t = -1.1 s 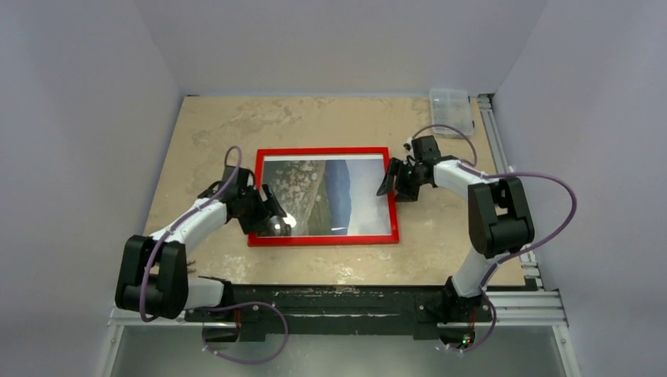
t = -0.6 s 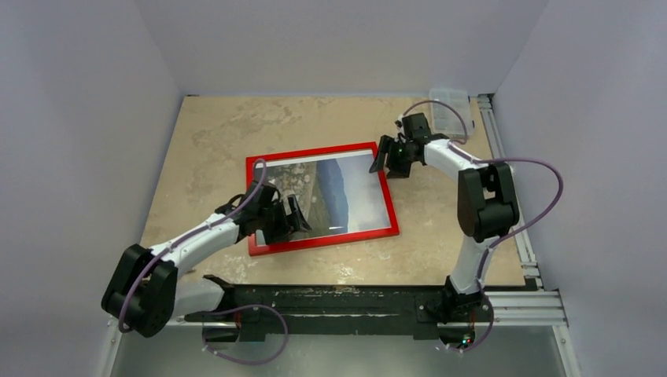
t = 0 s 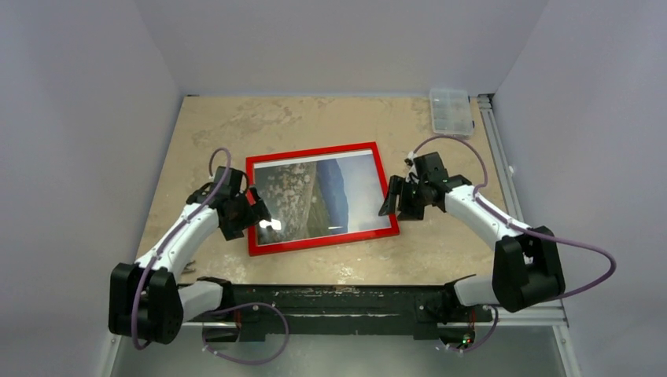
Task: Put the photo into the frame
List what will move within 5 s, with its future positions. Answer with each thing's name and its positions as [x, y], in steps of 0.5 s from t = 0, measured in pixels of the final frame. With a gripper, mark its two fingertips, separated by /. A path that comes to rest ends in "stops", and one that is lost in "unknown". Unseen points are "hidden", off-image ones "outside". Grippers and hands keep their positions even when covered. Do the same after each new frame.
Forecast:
red picture frame with landscape photo: [318, 196] [326, 194] [347, 190] [356, 187] [356, 187] [350, 180] [335, 193] [331, 194] [330, 194] [340, 185] [344, 182]
robot's left gripper: [245, 234]/[269, 221] [256, 241]/[268, 235] [306, 247]/[314, 243] [294, 242]/[314, 232] [280, 231]/[302, 221] [278, 235]/[301, 228] [275, 236]/[299, 229] [274, 237]/[298, 230] [277, 237]/[301, 230] stops
robot's right gripper: [381, 213]/[395, 217] [367, 218]/[380, 223] [364, 196]/[378, 200] [389, 227]/[404, 232] [386, 220]/[401, 225] [385, 206]/[397, 210] [384, 189]/[386, 190] [378, 183]/[387, 184] [379, 194]/[383, 195] [388, 181]/[392, 182] [388, 176]/[403, 179]

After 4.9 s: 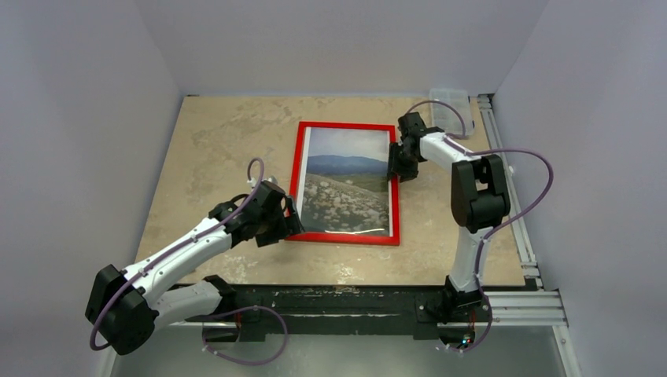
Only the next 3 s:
robot's left gripper: [280, 239]/[303, 231] [280, 223]/[299, 211] [225, 188]/[241, 175] [203, 203]/[223, 192] [215, 179]/[244, 174] stops
robot's right gripper: [390, 178]/[400, 179] [382, 168]/[401, 172] [415, 178]/[439, 185] [432, 187]/[457, 194] [431, 174]/[457, 180] stops

